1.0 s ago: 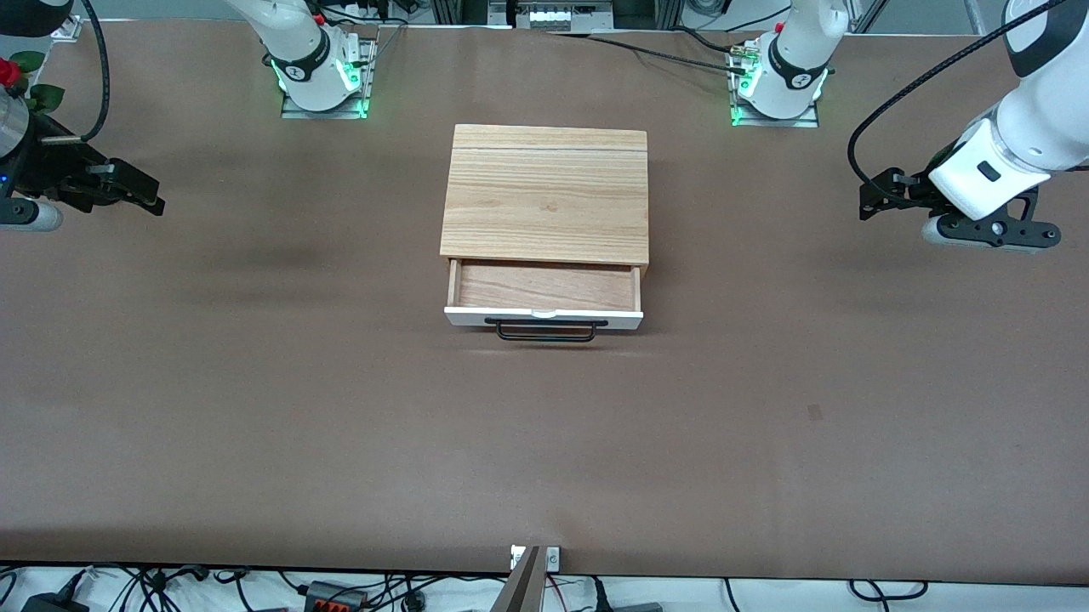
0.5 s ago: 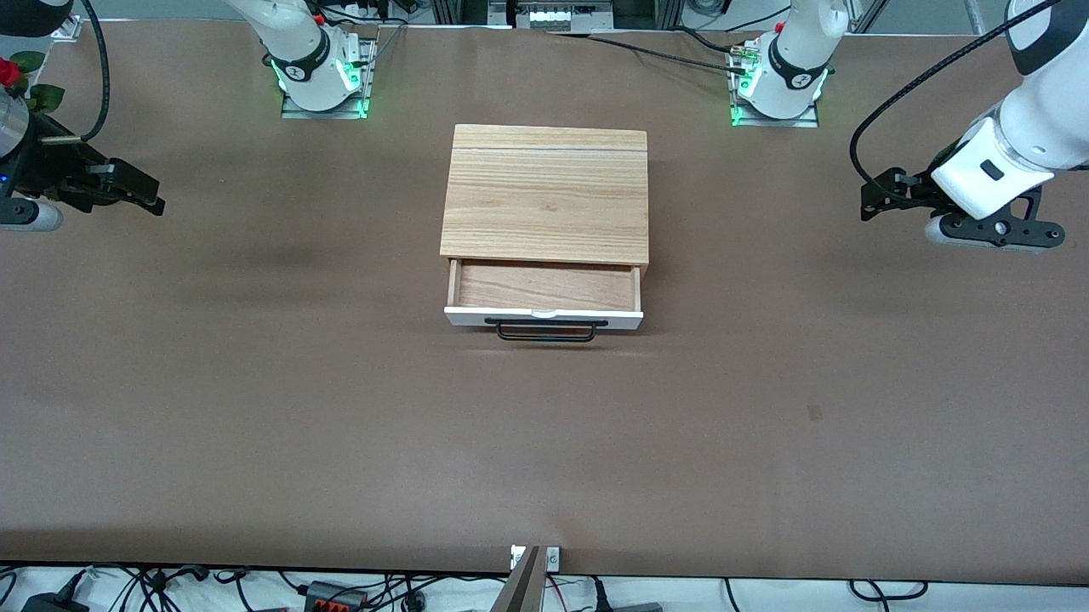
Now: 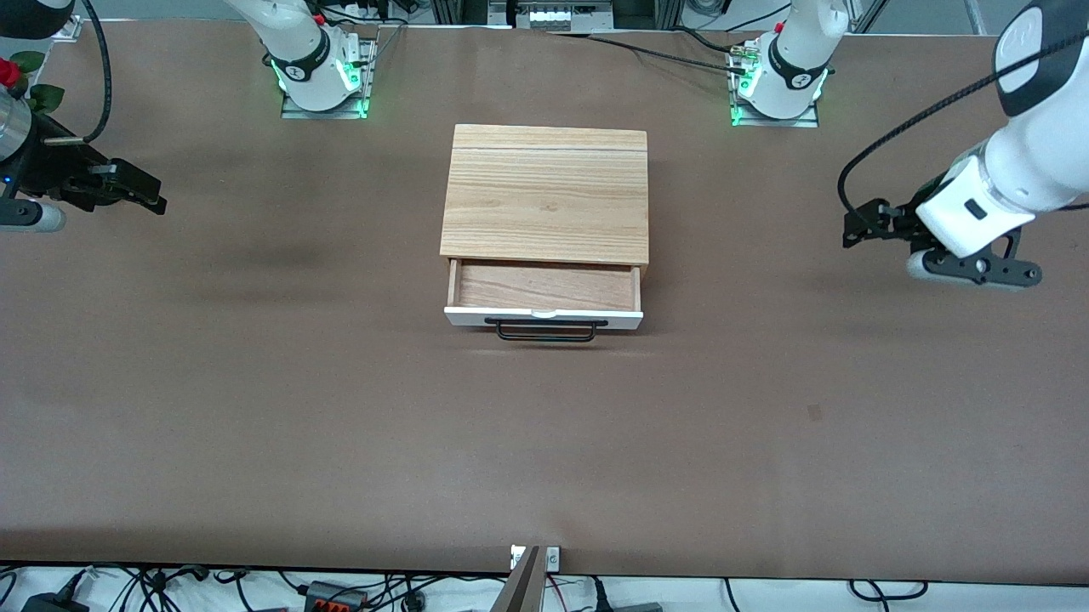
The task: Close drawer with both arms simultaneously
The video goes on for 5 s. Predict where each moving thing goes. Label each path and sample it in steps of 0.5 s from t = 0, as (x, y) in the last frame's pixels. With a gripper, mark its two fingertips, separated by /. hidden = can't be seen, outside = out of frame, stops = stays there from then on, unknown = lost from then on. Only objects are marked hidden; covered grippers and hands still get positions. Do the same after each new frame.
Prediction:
wooden drawer with white front and black handle: (544, 260) (544, 260) (544, 260) (544, 260) (544, 260) (544, 260) (544, 255) (544, 247) (544, 238) (544, 227) (544, 216)
robot's left gripper: (844, 244)/(906, 253) (737, 288)/(792, 299) (678, 350)/(727, 358) (643, 358)/(690, 368) (623, 349)/(669, 360) (614, 329)/(659, 341) (612, 319)/(657, 332) (609, 313)/(653, 326) (605, 303)/(649, 317) (604, 296)/(647, 311) (606, 284)/(649, 299)
robot's right gripper: (97, 207)/(161, 209) (167, 213)/(219, 212) (307, 259)/(333, 258) (408, 302)/(416, 295) (462, 330)/(462, 313) (485, 334)/(486, 317) (476, 348)/(483, 331) (486, 332)/(501, 315) (473, 306)/(497, 290) (475, 301)/(499, 285) (474, 285)/(501, 274)

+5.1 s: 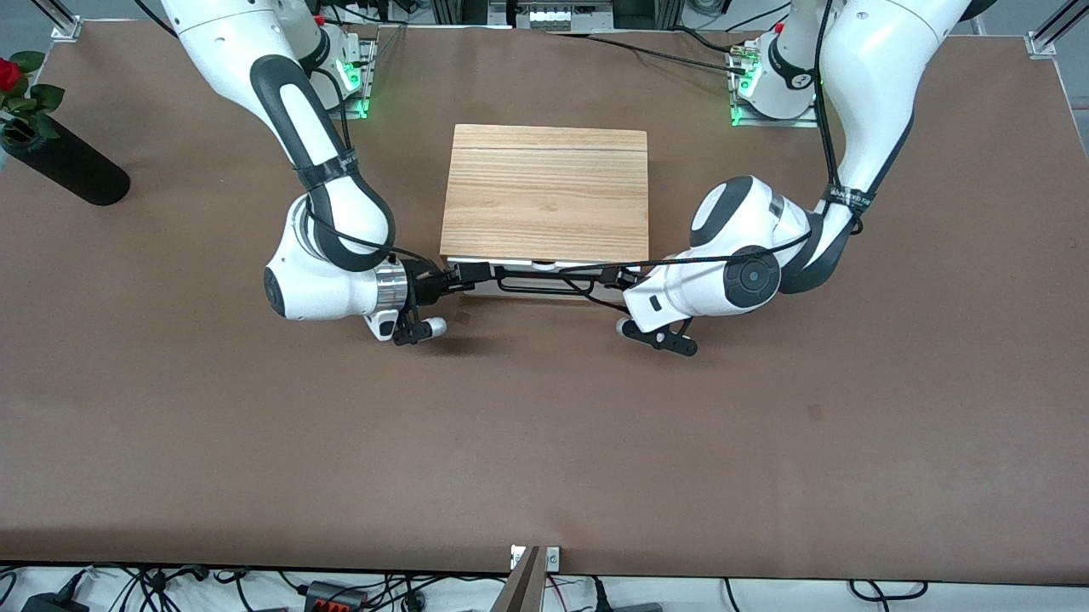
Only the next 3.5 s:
robot's left gripper: (606, 282)/(650, 297) (610, 277)/(654, 292) (612, 277)/(656, 292) (623, 295)/(669, 308) (689, 320)/(740, 328) (813, 276)/(873, 277) (844, 247)/(909, 246) (830, 221)/(893, 220)
robot's right gripper: (474, 283)/(502, 273) (474, 280)/(504, 271) (454, 282)/(491, 269) (342, 300)/(390, 286) (173, 253)/(239, 245) (113, 224)/(183, 220) (108, 213)/(172, 217) (73, 202)/(138, 210)

